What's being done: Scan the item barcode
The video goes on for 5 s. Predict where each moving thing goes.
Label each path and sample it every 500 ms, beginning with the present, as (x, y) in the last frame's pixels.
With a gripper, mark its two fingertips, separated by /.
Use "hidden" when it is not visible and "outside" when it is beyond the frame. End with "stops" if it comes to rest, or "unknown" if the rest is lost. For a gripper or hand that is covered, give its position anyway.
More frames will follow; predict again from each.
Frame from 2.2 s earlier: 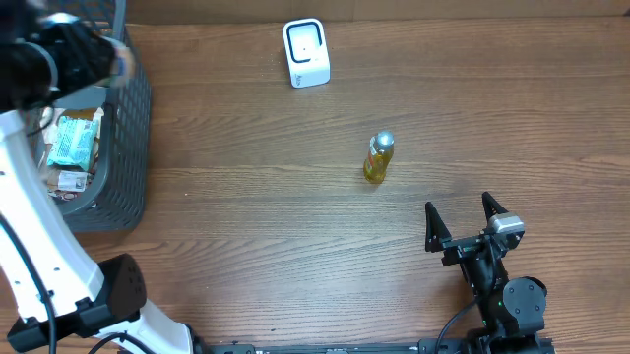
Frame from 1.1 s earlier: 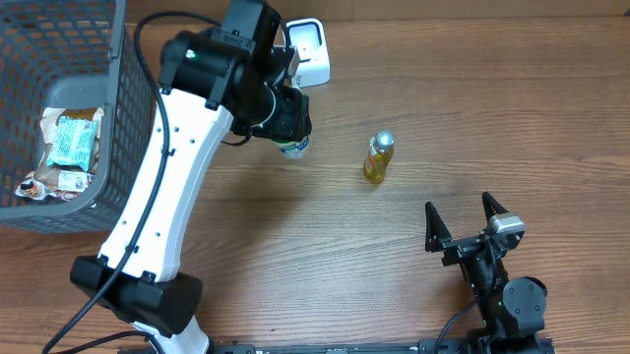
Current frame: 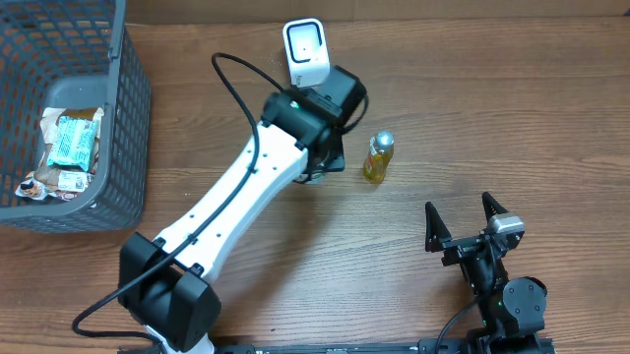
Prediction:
jar with green lid: (313, 165) (316, 183) (318, 191) stops
robot's left gripper: (295, 162)/(326, 159) (299, 183)/(326, 174) (298, 189)/(324, 180) (298, 190)/(324, 180) (296, 193)/(325, 184) (287, 188)/(333, 187) (297, 181)/(327, 188) (301, 181)/(329, 188) (307, 189)/(335, 188) (300, 195)/(335, 192) (299, 177)/(343, 177)

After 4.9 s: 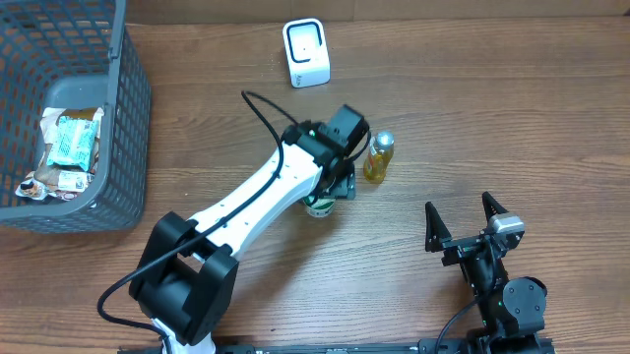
small teal tissue pack: (319, 185) (319, 185) (319, 185) (319, 185) (318, 179) (298, 167) (284, 170) (293, 189) stops
robot's left gripper: (297, 187)/(339, 187) (283, 177)/(319, 175) (286, 178)/(314, 175) (295, 188)/(316, 185) (310, 184)/(310, 184) (286, 154)/(286, 154) (271, 163)/(271, 163) (288, 188)/(288, 188) (291, 186)/(292, 186) (299, 189)/(299, 189) (290, 176)/(290, 176)

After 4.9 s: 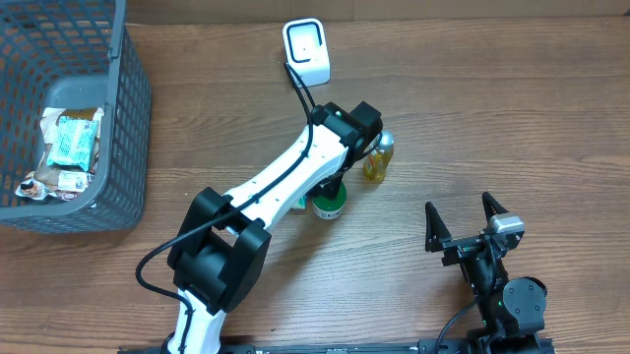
small teal tissue pack: (297, 191) hidden hidden hidden hidden hidden hidden (274, 171) (281, 171) (293, 173) (296, 172)
robot's left gripper: (296, 184)/(296, 184) (271, 154)/(271, 154) (268, 148)/(268, 148) (263, 161)/(263, 161) (269, 165)/(269, 165) (269, 166)/(281, 174) (258, 160)/(285, 172) (261, 168)/(279, 172) (279, 172)/(282, 173) (292, 174)/(297, 175) (292, 173)/(300, 175)

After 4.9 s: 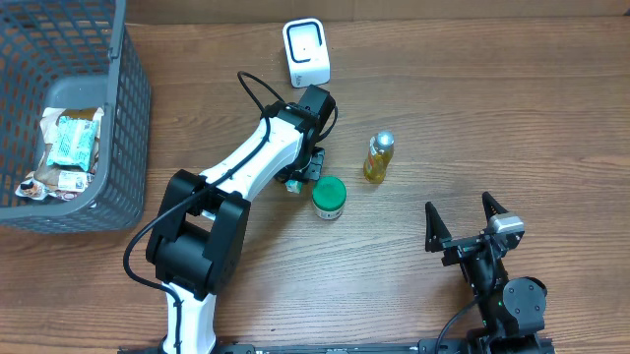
robot's left gripper: (293, 173)/(300, 175) (290, 173)/(302, 175) (283, 170)/(307, 175) (270, 119)/(290, 121) (179, 97)/(201, 93) (62, 92)/(91, 75) (4, 103)/(46, 73) (23, 113)/(65, 93) (30, 135)/(73, 121) (46, 153)/(88, 141) (49, 153)/(98, 140)

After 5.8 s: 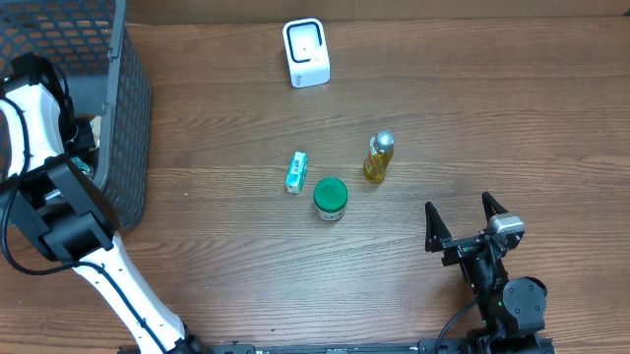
soft teal packet: (73, 145) (55, 108) (20, 47) (132, 51) (195, 98) (232, 133) (233, 153) (238, 176) (241, 185) stops
brown and white snack bag: (66, 156) (55, 120) (30, 61) (138, 63) (194, 113) (227, 149) (228, 167) (232, 187) (232, 196) stops
robot's left gripper: (70, 164)/(81, 162) (52, 126)/(64, 122) (27, 67)/(39, 59) (146, 71)/(157, 65) (224, 125)/(236, 122) (215, 153)/(227, 149) (219, 170)/(230, 167) (224, 191)/(234, 188) (228, 202)/(243, 197) (211, 205)/(254, 198) (232, 173)/(250, 170)

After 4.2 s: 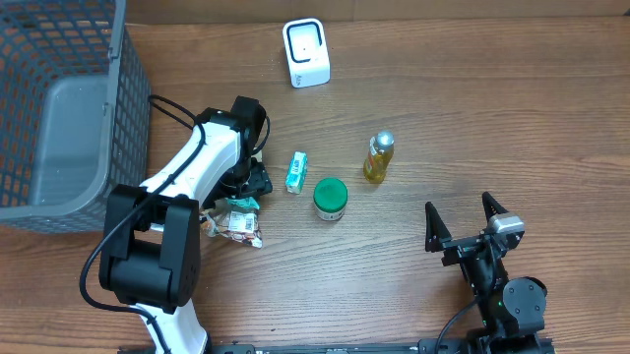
soft teal packet: (241, 185) (239, 185) (239, 185) (239, 185) (238, 185) (242, 183) (250, 179) (259, 175) (273, 176) (273, 185) (272, 190)
robot's left gripper: (215, 206)/(254, 195) (213, 182)/(257, 175) (234, 178)/(249, 175) (228, 182)/(253, 178) (213, 183)/(240, 177) (214, 182)/(240, 176) (222, 189)/(237, 186) (243, 178)/(243, 177) (266, 178)/(267, 178) (266, 188)/(267, 188) (259, 182)/(269, 181)

